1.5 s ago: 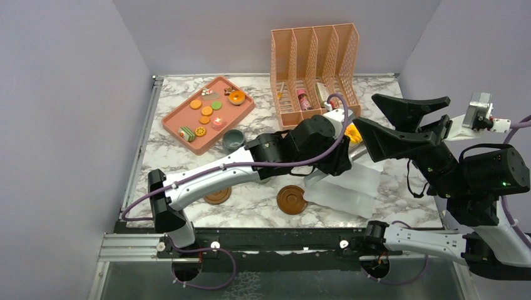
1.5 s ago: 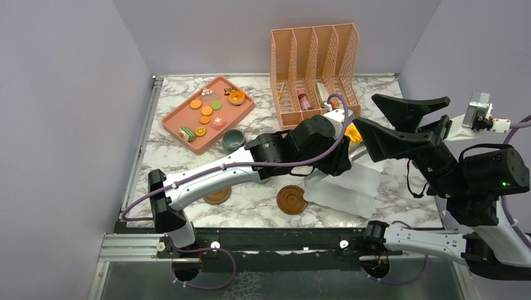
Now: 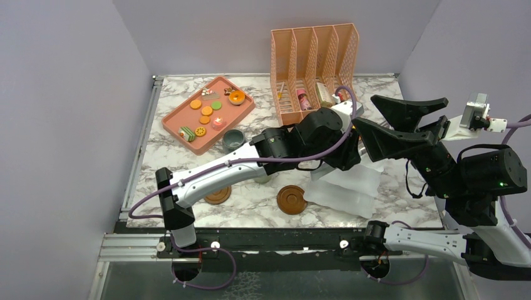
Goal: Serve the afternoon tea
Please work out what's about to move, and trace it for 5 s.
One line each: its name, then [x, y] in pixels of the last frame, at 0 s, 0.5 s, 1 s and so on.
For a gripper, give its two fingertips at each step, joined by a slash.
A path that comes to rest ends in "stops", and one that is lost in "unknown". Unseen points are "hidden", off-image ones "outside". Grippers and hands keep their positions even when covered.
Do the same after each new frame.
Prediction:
metal serving tongs: [344, 155] [347, 146] [350, 137] [344, 126] [291, 114] [226, 108] [201, 110] [184, 117] [182, 130] [185, 134] [186, 133]
robot's left gripper: [349, 153]/[359, 159] [357, 145]/[367, 151] [360, 140]/[370, 146] [341, 128]/[352, 133] [293, 116]/[304, 118] [224, 110]/[233, 109] [206, 120]/[216, 118] [180, 132]/[190, 129] [180, 143]/[190, 140] [185, 144]/[195, 140] [187, 142]/[197, 139]
robot's right gripper: [354, 116]/[371, 95] [361, 117]/[377, 95] [360, 117]/[376, 95] [360, 117]/[376, 95] [353, 119]/[370, 98] [321, 131]/[340, 111] [307, 136]/[327, 116] [304, 137]/[324, 117] stops

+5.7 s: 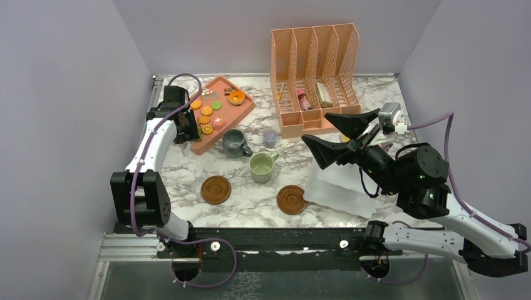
metal serving tongs: [186, 129] [184, 127] [207, 123] [236, 119] [263, 119] [284, 132] [305, 146] [313, 148] [315, 146] [318, 146] [320, 147]
green layered cake slice: [195, 133] [194, 132] [224, 124] [262, 114] [297, 110] [321, 130] [344, 149] [348, 152] [349, 150] stops
robot's left gripper: [187, 141]/[195, 139] [187, 140]/[194, 138] [185, 120]/[193, 118] [233, 112]/[241, 113] [263, 123]/[269, 126] [287, 134]/[291, 140] [301, 148]/[304, 154] [306, 149]/[309, 156] [309, 145]/[311, 152] [311, 145]/[313, 152] [314, 145]/[316, 152]
robot's right gripper: [302, 134]/[323, 114] [301, 135]/[322, 114] [302, 133]/[323, 113] [319, 121]/[341, 102] [335, 112]/[359, 95] [341, 109]/[365, 92] [346, 109]/[370, 92] stops

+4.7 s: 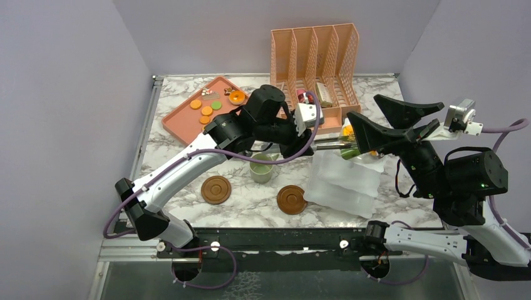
metal serving tongs: [319, 147] [321, 147] [323, 147] [323, 147] [321, 145] [311, 138] [293, 128] [260, 115] [212, 111] [199, 114] [197, 116]
robot's left gripper: [312, 145]/[314, 152] [315, 145]/[316, 152] [315, 143]/[318, 153] [315, 142]/[318, 154] [314, 141]/[318, 153] [308, 133]/[313, 145] [292, 128]/[299, 138] [254, 105]/[264, 110] [207, 115]/[218, 115] [190, 124]/[201, 123] [193, 127]/[203, 125]
robot's right gripper: [349, 110]/[374, 94] [349, 110]/[374, 93] [352, 110]/[376, 94] [352, 111]/[377, 94] [351, 111]/[375, 95] [350, 111]/[374, 95] [337, 114]/[361, 97] [333, 118]/[356, 101] [307, 136]/[329, 118] [297, 143]/[317, 123] [296, 142]/[317, 123]

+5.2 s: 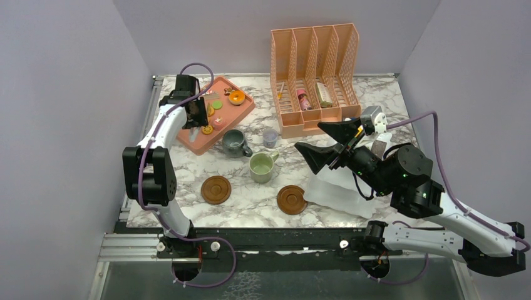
metal serving tongs: [198, 116] [201, 115] [200, 115] [200, 115] [200, 117] [201, 114] [201, 110] [218, 109] [261, 120] [291, 139] [308, 152]
round orange biscuit: [209, 110] [210, 111] hidden hidden hidden hidden hidden hidden [279, 104] [306, 119] hidden
robot's left gripper: [194, 127]/[204, 125] [197, 125]/[208, 124] [199, 125]/[209, 124] [195, 126]/[204, 125] [194, 127]/[204, 126] [194, 129]/[204, 128] [193, 124]/[203, 123] [205, 115]/[214, 114] [257, 121]/[266, 123] [287, 141]/[295, 145] [306, 155]/[313, 160]
robot's right gripper: [296, 142]/[317, 123] [296, 142]/[317, 123] [296, 142]/[317, 122] [296, 142]/[317, 122] [296, 142]/[317, 122] [297, 142]/[318, 122] [296, 142]/[317, 122] [305, 135]/[327, 115] [313, 128]/[336, 109] stops

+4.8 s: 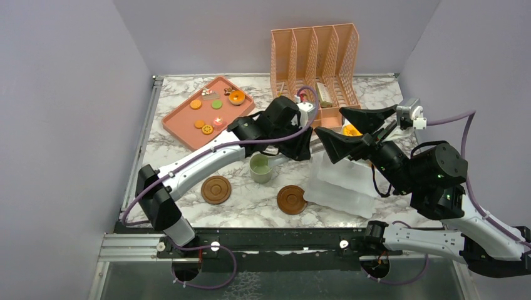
metal serving tongs: [305, 150] [314, 154] [322, 153] [326, 154] [326, 154] [325, 153] [318, 150] [306, 143] [255, 117] [211, 116] [197, 122]
robot's left gripper: [302, 152]/[309, 156] [314, 157]/[321, 162] [322, 157]/[329, 162] [325, 157]/[332, 162] [324, 156]/[332, 162] [324, 154]/[332, 161] [317, 151]/[325, 157] [302, 144]/[311, 150] [252, 119]/[262, 121] [205, 126]/[215, 125] [190, 135]/[201, 133]
robot's right gripper: [315, 126]/[338, 107] [315, 126]/[338, 107] [315, 126]/[338, 107] [315, 126]/[338, 107] [315, 126]/[338, 107] [315, 126]/[338, 107] [315, 126]/[338, 107] [314, 127]/[336, 108] [307, 133]/[329, 114] [299, 140]/[319, 121] [298, 141]/[318, 121]

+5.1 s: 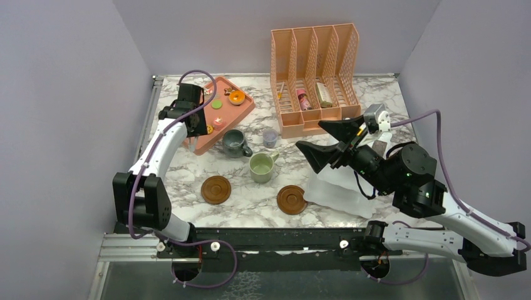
metal serving tongs: [196, 123] [196, 124] [195, 127] [194, 128] [195, 125] [211, 122] [241, 124] [276, 139] [295, 152] [304, 154] [309, 155]
round orange biscuit: hidden hidden hidden hidden hidden hidden [257, 104] [290, 114] hidden hidden hidden
robot's left gripper: [190, 134]/[200, 133] [191, 136]/[201, 134] [190, 138]/[200, 136] [190, 139]/[199, 137] [192, 136]/[200, 135] [198, 130]/[207, 128] [239, 125]/[247, 126] [277, 143]/[284, 146] [296, 157]/[303, 160] [304, 156]/[311, 160] [310, 157]/[317, 161]

